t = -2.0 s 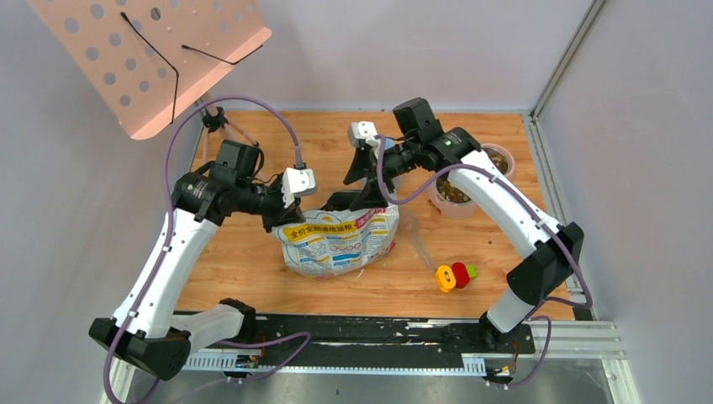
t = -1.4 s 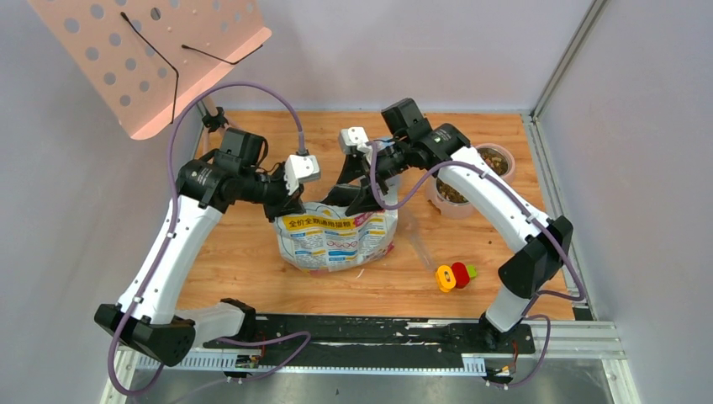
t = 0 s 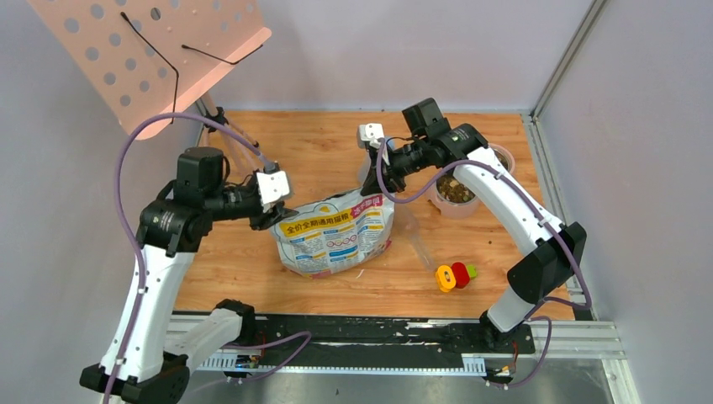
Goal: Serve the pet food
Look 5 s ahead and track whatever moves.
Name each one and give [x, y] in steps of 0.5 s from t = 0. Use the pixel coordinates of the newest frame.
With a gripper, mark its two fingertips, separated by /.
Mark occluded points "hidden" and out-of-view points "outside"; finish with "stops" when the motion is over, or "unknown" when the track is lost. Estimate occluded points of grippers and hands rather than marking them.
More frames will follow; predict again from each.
robot's left gripper: [294, 195]/[298, 211] [321, 195]/[325, 210] [326, 206]/[326, 206] [323, 201]/[326, 209] [318, 217]/[318, 217] [317, 212]/[318, 218] [339, 204]/[339, 208] [343, 196]/[345, 207] [362, 194]/[363, 204] stops
robot's right gripper: [362, 192]/[362, 191] [362, 191]/[362, 190] [347, 201]/[344, 185] [332, 203]/[332, 202] [341, 212]/[338, 200] [346, 205]/[346, 203] [355, 206]/[353, 192] [370, 198]/[370, 195] [373, 195]/[373, 193] [371, 195]/[370, 188] [366, 198]/[365, 197]

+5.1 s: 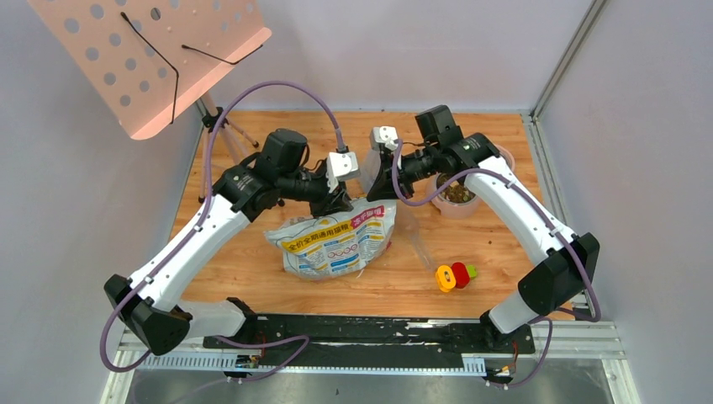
printed pet food bag: [333, 237] [333, 237] [334, 237] [334, 238] [333, 237] [333, 235] [338, 233] [347, 229] [354, 227] stops
robot's left gripper: [351, 202]/[352, 207] [343, 213]/[343, 213] [332, 212]/[333, 217] [311, 228]/[311, 228] [316, 224]/[316, 224] [312, 220]/[312, 220] [286, 220]/[286, 220] [244, 239]/[248, 252] [299, 193]/[310, 226] [329, 207]/[329, 208] [329, 208]/[329, 208]
robot's right gripper: [367, 199]/[367, 198] [369, 206]/[367, 195] [373, 202]/[373, 201] [374, 206]/[372, 194] [341, 215]/[338, 205] [341, 207]/[341, 206] [347, 204]/[346, 203] [365, 191]/[365, 190] [364, 193]/[364, 192] [362, 195]/[361, 192] [345, 201]/[343, 191]

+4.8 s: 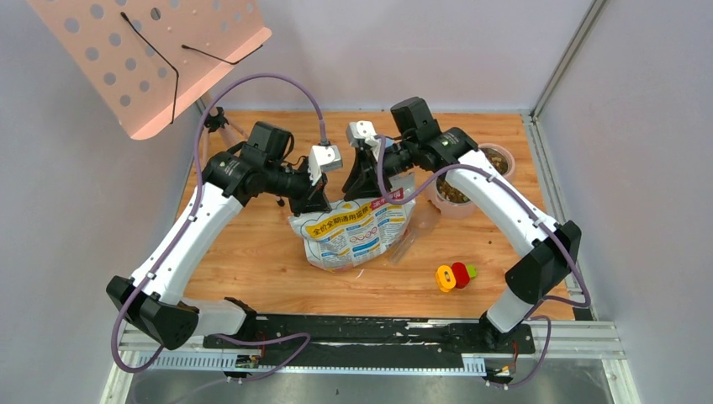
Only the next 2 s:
robot's left gripper: [330, 208]/[330, 208] [329, 208]/[329, 208] [326, 197]/[326, 197] [312, 197]/[312, 197] [307, 199]/[307, 199]
robot's right gripper: [345, 197]/[343, 191] [346, 201]/[345, 199] [353, 191]/[353, 190] [389, 180]/[389, 179] [406, 180]/[406, 178]

